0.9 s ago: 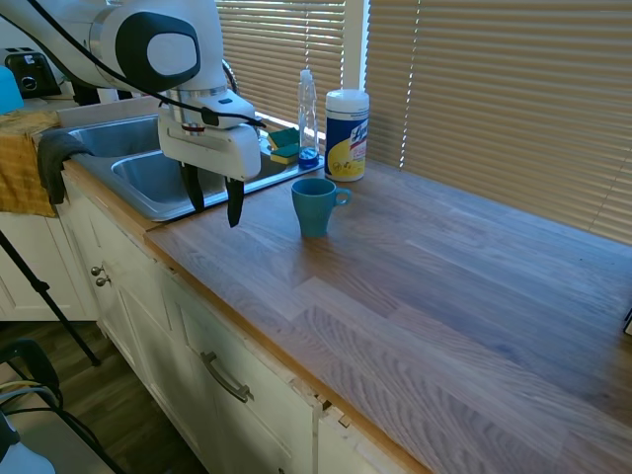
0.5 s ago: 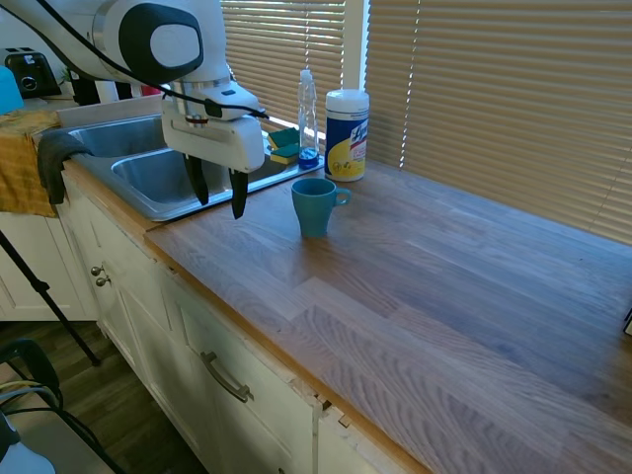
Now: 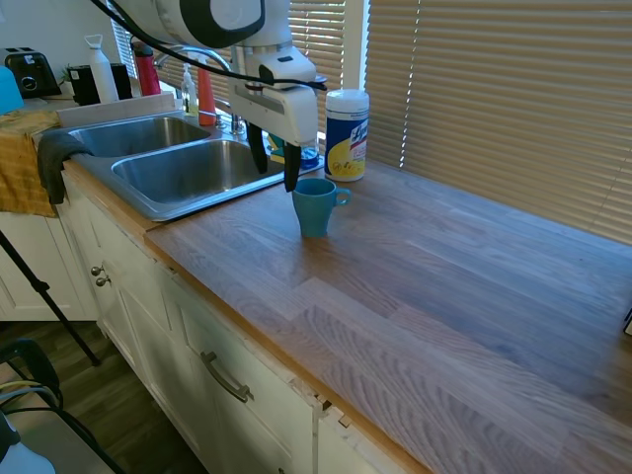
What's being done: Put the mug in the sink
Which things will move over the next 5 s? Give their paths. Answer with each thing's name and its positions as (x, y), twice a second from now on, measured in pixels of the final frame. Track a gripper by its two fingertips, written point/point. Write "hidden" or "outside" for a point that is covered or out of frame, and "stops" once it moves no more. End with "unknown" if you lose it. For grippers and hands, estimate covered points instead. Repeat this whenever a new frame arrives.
teal mug: (316, 205) (316, 205) (316, 205) (316, 205) (315, 206) (308, 203) (280, 173) (223, 139) (202, 148) (211, 176) (219, 196)
robot gripper: (263, 173)/(289, 192) (286, 188)/(307, 208) (310, 203)/(325, 225) (312, 212)/(323, 230) (310, 215)/(318, 225) (310, 213)/(314, 218) (283, 180)/(287, 183) (229, 143)/(233, 146) (209, 152)/(213, 155) (217, 180)/(221, 183) (224, 199)/(228, 202)

